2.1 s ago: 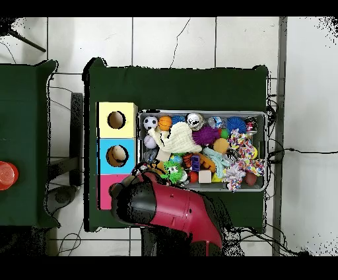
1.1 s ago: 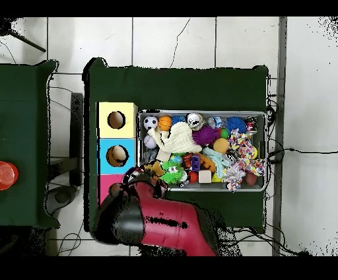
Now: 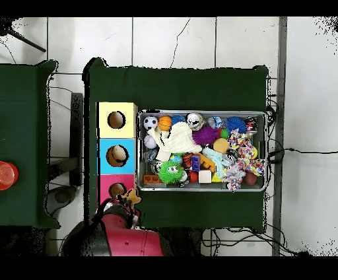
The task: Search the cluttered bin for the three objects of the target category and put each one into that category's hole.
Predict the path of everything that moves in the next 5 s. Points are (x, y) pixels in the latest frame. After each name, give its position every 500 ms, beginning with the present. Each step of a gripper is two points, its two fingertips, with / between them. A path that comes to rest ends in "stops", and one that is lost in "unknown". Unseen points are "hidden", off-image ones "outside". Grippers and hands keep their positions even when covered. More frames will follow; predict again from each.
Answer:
yellow spotted plush toy: (130, 198) (138, 191) (128, 195) (117, 194) (118, 190) (118, 190) (117, 191) (117, 191) (117, 191) (117, 191) hidden
gripper: (131, 199)/(131, 199) (138, 192)/(138, 192) (129, 197)/(129, 197) (117, 196)/(117, 196) (119, 190)/(119, 190) (117, 193)/(117, 193) (117, 194)/(117, 194) (117, 194)/(117, 194) (118, 194)/(118, 194) (116, 189)/(123, 193) (116, 187)/(125, 193)

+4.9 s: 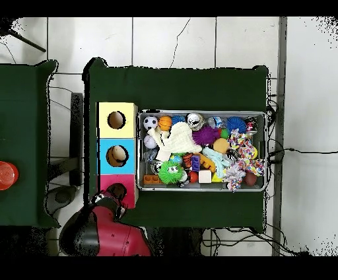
gripper: (116, 188)/(124, 193) (116, 187)/(125, 193) (118, 192)/(127, 198) (118, 210)/(128, 216) (148, 196)/(157, 203) (179, 200)/(188, 207) (188, 213)/(198, 218) (189, 217)/(199, 222) (191, 221)/(201, 225) (184, 218)/(195, 221) (177, 209)/(187, 210)

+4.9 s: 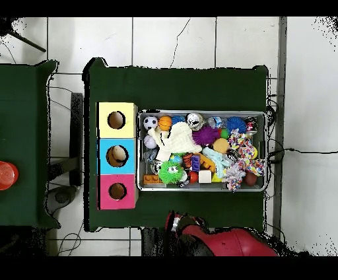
gripper: (178, 210)/(188, 212) (173, 202)/(184, 202) (172, 195)/(182, 194) (170, 187)/(180, 185) (171, 179)/(181, 176) (174, 173)/(184, 169) (176, 165)/(185, 160) (181, 167)/(189, 160) (197, 165)/(204, 157) (202, 166)/(209, 158) (199, 171)/(205, 163)

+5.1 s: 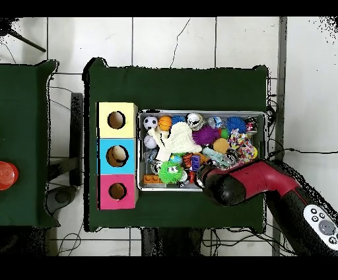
gripper: (198, 171)/(204, 163) (192, 172)/(198, 165) (191, 173)/(197, 165) (191, 170)/(198, 163) (192, 168)/(198, 161) (195, 161)/(202, 154) (200, 151)/(207, 143) (199, 152)/(206, 145) (198, 155)/(205, 148) (196, 156)/(203, 149) (195, 158)/(202, 152)

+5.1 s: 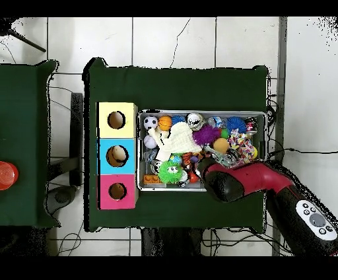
gripper: (195, 159)/(202, 152) (193, 171)/(200, 164) (193, 170)/(199, 164) (192, 170)/(199, 164) (197, 186)/(204, 180) (203, 202)/(210, 195) (191, 205)/(198, 199) (182, 207)/(189, 200) (182, 202)/(189, 195) (185, 200)/(192, 192) (185, 194)/(192, 186)

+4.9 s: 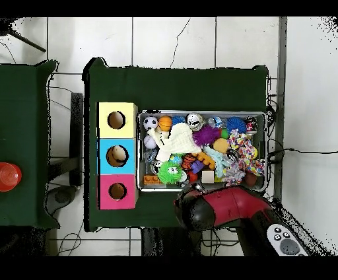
gripper: (185, 194)/(192, 187) (180, 185)/(186, 178) (177, 175)/(183, 168) (178, 167)/(185, 159) (181, 154)/(188, 146) (180, 145)/(187, 137) (182, 147)/(189, 140) (191, 155)/(199, 149) (194, 158)/(201, 152) (193, 161)/(200, 155) (191, 168)/(198, 161)

